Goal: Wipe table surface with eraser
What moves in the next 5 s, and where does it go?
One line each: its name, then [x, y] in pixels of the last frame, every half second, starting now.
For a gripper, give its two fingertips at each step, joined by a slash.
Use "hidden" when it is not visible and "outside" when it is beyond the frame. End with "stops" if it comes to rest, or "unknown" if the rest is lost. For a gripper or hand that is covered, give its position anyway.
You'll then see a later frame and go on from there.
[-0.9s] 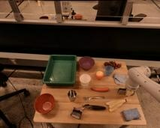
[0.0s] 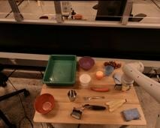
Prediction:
dark rectangular eraser: [119, 87] [119, 88] [119, 89] [119, 89] [119, 90] [119, 90] [119, 91] [119, 91] [119, 92] stops
robot's right gripper: [122, 87]/[122, 85] [124, 88]/[123, 87] [124, 89]/[123, 88] [124, 88]/[124, 87] [125, 88]/[124, 87] [122, 90]/[121, 88] [122, 90]/[121, 89] [122, 91]/[122, 89] [123, 91]/[122, 90] [123, 94]/[120, 86] [125, 96]/[119, 82]

